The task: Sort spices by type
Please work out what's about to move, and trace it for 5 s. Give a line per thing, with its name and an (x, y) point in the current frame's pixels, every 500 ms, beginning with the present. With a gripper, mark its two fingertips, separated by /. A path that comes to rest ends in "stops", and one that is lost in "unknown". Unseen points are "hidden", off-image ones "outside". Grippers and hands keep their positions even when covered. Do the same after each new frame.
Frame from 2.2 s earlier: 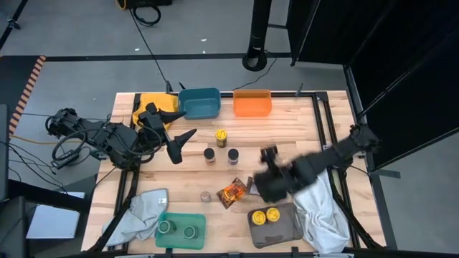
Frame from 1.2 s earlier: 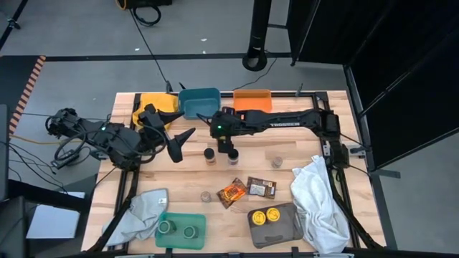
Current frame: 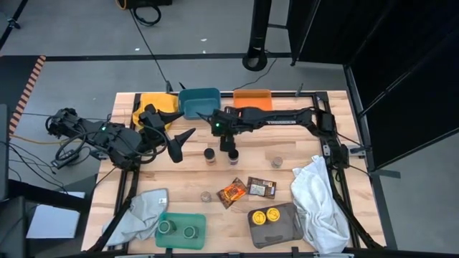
yellow-lidded spice jar: hidden hidden (288, 194) hidden hidden hidden hidden hidden (285, 213) stops
robot's right gripper: (222, 136)/(223, 126) (250, 138)/(250, 125) (287, 184)/(290, 170) (284, 216)/(286, 202) (283, 214)/(286, 202) (280, 216)/(283, 204) (278, 219)/(282, 203) (279, 223)/(282, 204) (283, 196)/(285, 177) (294, 139)/(303, 125) (282, 152)/(289, 139)

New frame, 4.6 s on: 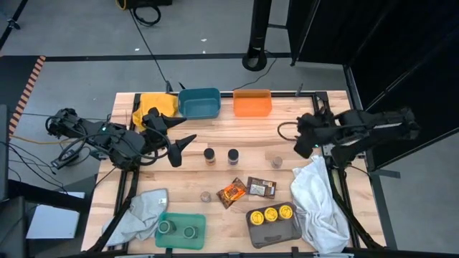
robot's right gripper: (296, 138)/(305, 124) (280, 155)/(286, 142) (275, 166)/(279, 152) (274, 169)/(277, 157) (274, 168)/(276, 160) (268, 149)/(270, 141) (262, 105)/(267, 98) (261, 103)/(265, 97) (258, 107)/(262, 101) stops

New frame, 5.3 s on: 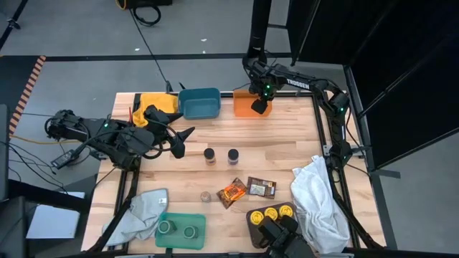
robot's left gripper: (184, 114)/(195, 127) (184, 114)/(195, 127) (186, 120)/(195, 134) (182, 121)/(192, 135) (175, 122)/(186, 135) (166, 126)/(176, 137) (176, 139)/(183, 148) stops
robot's right gripper: (260, 108)/(264, 101) (255, 97)/(259, 88) (233, 134)/(230, 121) (207, 180)/(203, 165) (200, 206)/(196, 192) (201, 202)/(197, 189) (204, 203)/(200, 190) (204, 202)/(201, 190) (204, 199)/(202, 192) (208, 191)/(206, 184) (223, 141)/(221, 133)

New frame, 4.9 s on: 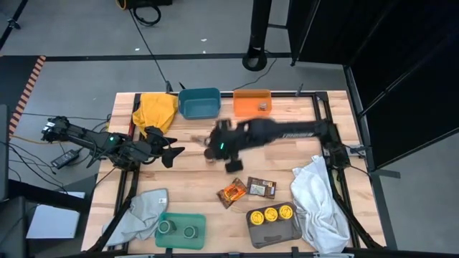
robot's left gripper: (178, 140)/(185, 148) (178, 138)/(185, 146) (176, 134)/(184, 141) (174, 130)/(182, 135) (173, 130)/(182, 134) (174, 130)/(182, 134) (174, 130)/(182, 134) (180, 131)/(187, 138) (197, 139)/(205, 150) (206, 144)/(215, 155) (208, 148)/(216, 160)
robot's right gripper: (219, 154)/(217, 146) (235, 100)/(235, 93) (257, 89)/(259, 83) (257, 93)/(257, 88) (248, 98)/(249, 93) (251, 104)/(252, 99) (251, 107)/(252, 99) (250, 105)/(252, 95) (256, 88)/(260, 75) (269, 78)/(275, 65) (272, 86)/(277, 74)

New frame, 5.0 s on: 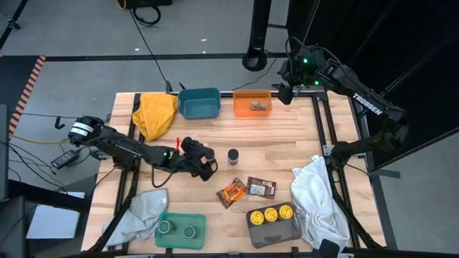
black-lidded jar of orange spice: (209, 156) hidden hidden hidden hidden hidden hidden hidden (190, 100) stops
robot's left gripper: (208, 148)/(216, 160) (210, 149)/(215, 156) (214, 131)/(220, 137) (195, 98)/(204, 101) (187, 90)/(195, 92) (185, 92)/(193, 94) (181, 91)/(191, 93) (183, 90)/(193, 93) (210, 90)/(216, 97) (230, 126)/(231, 138) (225, 139)/(229, 151)
robot's right gripper: (272, 86)/(277, 74) (272, 86)/(277, 74) (275, 84)/(280, 73) (281, 85)/(286, 74) stops

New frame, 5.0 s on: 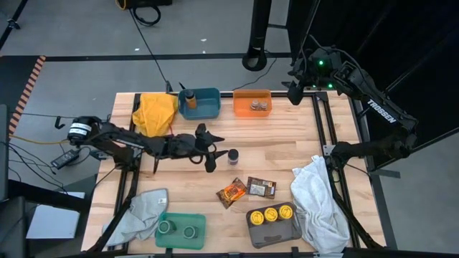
black-lidded jar of dark spice: (233, 157) (233, 157) (233, 157) (233, 157) (229, 119) hidden hidden hidden hidden hidden hidden
robot's left gripper: (225, 139)/(229, 151) (234, 146)/(237, 157) (235, 150)/(238, 160) (235, 150)/(238, 158) (227, 111)/(233, 116) (205, 90)/(213, 93) (203, 89)/(211, 91) (200, 88)/(208, 89) (197, 90)/(207, 92) (198, 89)/(208, 92) (220, 87)/(229, 94)

